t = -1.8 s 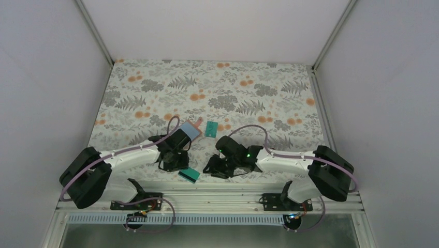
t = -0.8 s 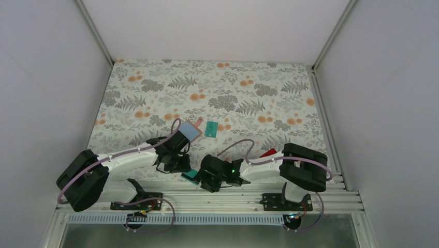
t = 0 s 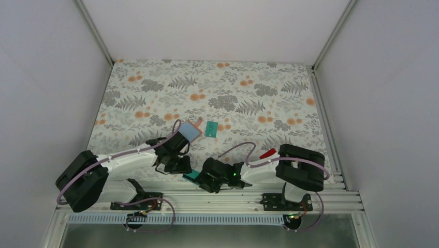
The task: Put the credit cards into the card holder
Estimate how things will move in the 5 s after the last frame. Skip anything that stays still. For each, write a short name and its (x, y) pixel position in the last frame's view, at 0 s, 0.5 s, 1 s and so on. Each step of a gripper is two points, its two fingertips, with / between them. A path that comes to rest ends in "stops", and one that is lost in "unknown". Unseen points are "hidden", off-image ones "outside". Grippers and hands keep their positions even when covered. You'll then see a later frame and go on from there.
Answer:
teal card with black stripe: (193, 177) (193, 176) (195, 168) (202, 147) (211, 110) (212, 78) (215, 63) (215, 58) (214, 57) (203, 67) (183, 110)
robot's left gripper: (184, 172)/(191, 172) (184, 172)/(191, 172) (183, 173)/(189, 173) (183, 149)/(195, 148) (178, 125)/(191, 119) (191, 100)/(199, 91) (203, 77)/(208, 70) (209, 66)/(212, 60) (217, 63)/(218, 62) (211, 66)/(211, 66) (181, 118)/(181, 118)
robot's right gripper: (194, 180)/(199, 185) (196, 180)/(199, 182) (195, 172)/(197, 172) (203, 150)/(203, 151) (222, 115)/(222, 115) (219, 81)/(220, 81) (223, 68)/(222, 68) (221, 66)/(221, 67) (220, 65)/(220, 66) (222, 68)/(223, 77) (208, 103)/(217, 106)

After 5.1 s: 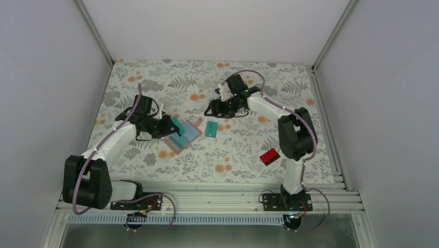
teal card with black stripe: (176, 127) (178, 130) (178, 134) (178, 136) (178, 136) (177, 137) (175, 136) (172, 131) (173, 128) (176, 128) (177, 129)
robot's left gripper: (178, 129)/(179, 129) (178, 133)/(179, 133) (179, 138)/(179, 137) (180, 138)/(180, 138) (179, 138)/(180, 137) (179, 142)/(179, 141) (176, 138)/(176, 138) (173, 134)/(174, 133) (174, 130)/(175, 130) (178, 130)/(178, 130) (180, 132)/(181, 132)
robot's right gripper: (205, 114)/(215, 116) (197, 121)/(207, 119) (200, 122)/(200, 121) (201, 126)/(201, 126) stops

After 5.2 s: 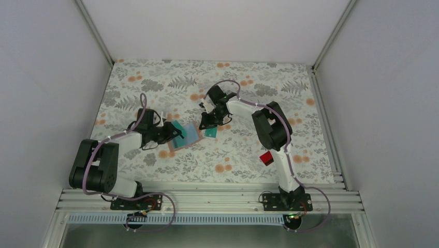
teal card with black stripe: (178, 129) (179, 132) (180, 133) (181, 133) (182, 134) (185, 136) stops
robot's left gripper: (181, 132)/(181, 132) (182, 136)/(182, 136) (183, 136)/(183, 135) (183, 136)/(184, 136) (184, 138)/(184, 138) (186, 140)/(186, 140) (187, 140)/(187, 140) (187, 140)/(189, 137) (180, 139)/(190, 133) (176, 140)/(189, 133) (181, 138)/(193, 133)

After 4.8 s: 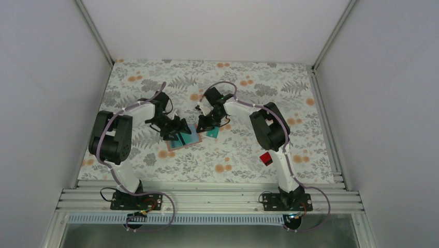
teal card with black stripe: (183, 138) (187, 137) (191, 135) (193, 134) (193, 133) (193, 133) (192, 133) (187, 135) (182, 138) (180, 140) hidden
robot's left gripper: (178, 139)/(191, 133) (183, 138)/(196, 133) (184, 137)/(197, 131) (183, 135)/(196, 129) (184, 137)/(188, 136) (186, 137)/(189, 137) (187, 137)/(189, 137) (187, 137)/(189, 137) (182, 132)/(183, 132) (164, 137)/(166, 137) (165, 133)/(168, 132)
robot's right gripper: (198, 131)/(198, 131) (198, 131)/(198, 131) (198, 131)/(199, 130) (201, 128)/(201, 128) (199, 128)/(201, 128) (198, 129)/(201, 129) (197, 130)/(199, 130) (192, 129)/(194, 129) (184, 127)/(186, 127) (173, 137)/(177, 137) (172, 129)/(177, 128)

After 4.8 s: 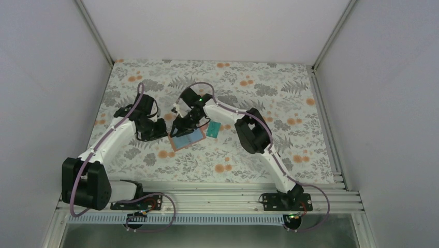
teal credit card: (213, 129) (213, 129) (213, 129) (212, 137) (215, 155) (224, 160) (228, 158) (232, 166) (238, 177) (241, 181) (242, 180)
robot's left gripper: (163, 135)/(167, 134) (174, 126)/(178, 125) (199, 119)/(205, 119) (192, 127)/(199, 127) (187, 136)/(194, 136) (188, 152)/(195, 151) (194, 161)/(201, 160) (202, 165)/(209, 165) (208, 169)/(215, 168) (221, 166)/(228, 167) (233, 168)/(238, 169)
robot's right gripper: (171, 136)/(177, 136) (197, 115)/(204, 114) (216, 119)/(223, 120) (210, 126)/(214, 126) (204, 153)/(207, 153) (209, 164)/(212, 163) (221, 150)/(225, 150) (228, 154)/(231, 154) (229, 172)/(232, 172) (232, 171)/(241, 172) (243, 184)/(254, 188)

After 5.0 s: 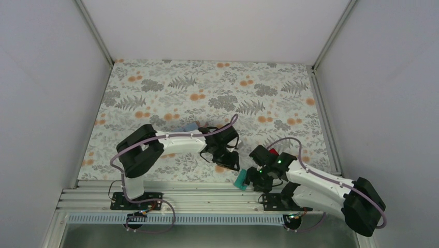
teal credit card: (242, 180) (242, 180) (242, 180) (240, 172) (229, 142) (214, 120) (194, 120) (186, 131) (185, 133) (184, 136) (181, 137)
robot's left gripper: (234, 169)/(239, 170) (237, 172)/(241, 173) (236, 176)/(239, 177) (234, 179)/(237, 179) (224, 146)/(229, 146) (188, 126)/(195, 124) (165, 139)/(169, 136) (166, 141)/(169, 139) (168, 142)/(171, 140) stops
robot's right gripper: (243, 184)/(254, 190) (241, 181)/(249, 187) (240, 183)/(246, 188) (241, 182)/(242, 183) (236, 157)/(236, 157) (216, 125)/(216, 125) (193, 124)/(194, 124) (189, 135)/(190, 135) (189, 135)/(190, 135) (187, 142)/(187, 142) (185, 143)/(185, 143)

